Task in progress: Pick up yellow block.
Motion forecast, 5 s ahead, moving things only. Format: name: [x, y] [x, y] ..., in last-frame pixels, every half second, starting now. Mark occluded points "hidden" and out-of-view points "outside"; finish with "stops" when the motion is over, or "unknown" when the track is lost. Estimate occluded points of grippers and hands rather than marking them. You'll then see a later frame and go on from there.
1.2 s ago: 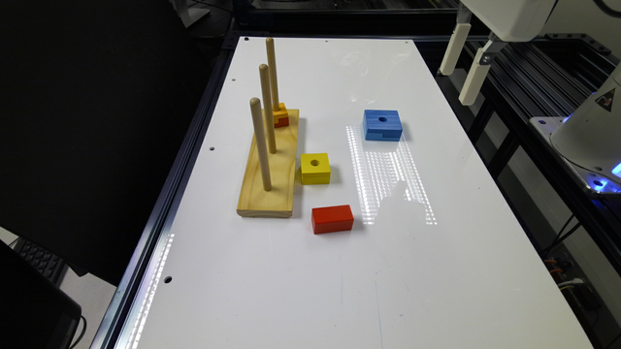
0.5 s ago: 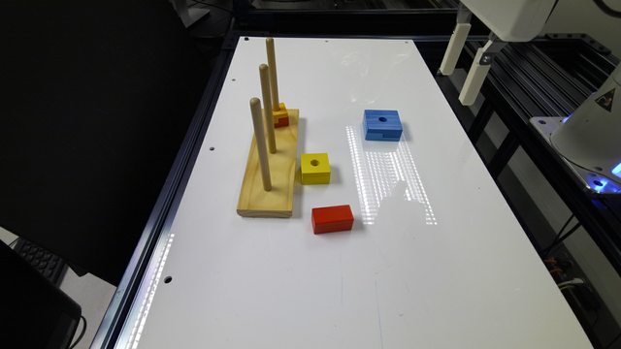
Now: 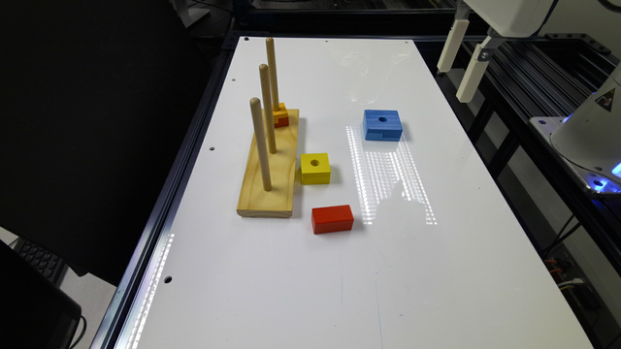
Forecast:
gripper: [450, 78] [434, 72] [405, 77] [392, 76] [383, 77] [372, 77] [350, 78] [335, 87] [332, 94] [334, 102] [330, 120]

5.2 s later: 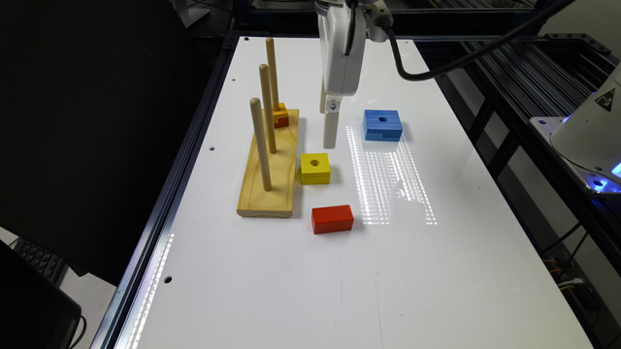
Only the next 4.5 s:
yellow block: [315, 169] [315, 169] [315, 169] [315, 169] [315, 169] [315, 169] [314, 167] [314, 167] [315, 156] [315, 142]
gripper: [329, 120] [331, 127] [331, 136] [327, 144] [319, 143] [316, 156] [316, 157] [316, 156] [316, 146] [316, 134]

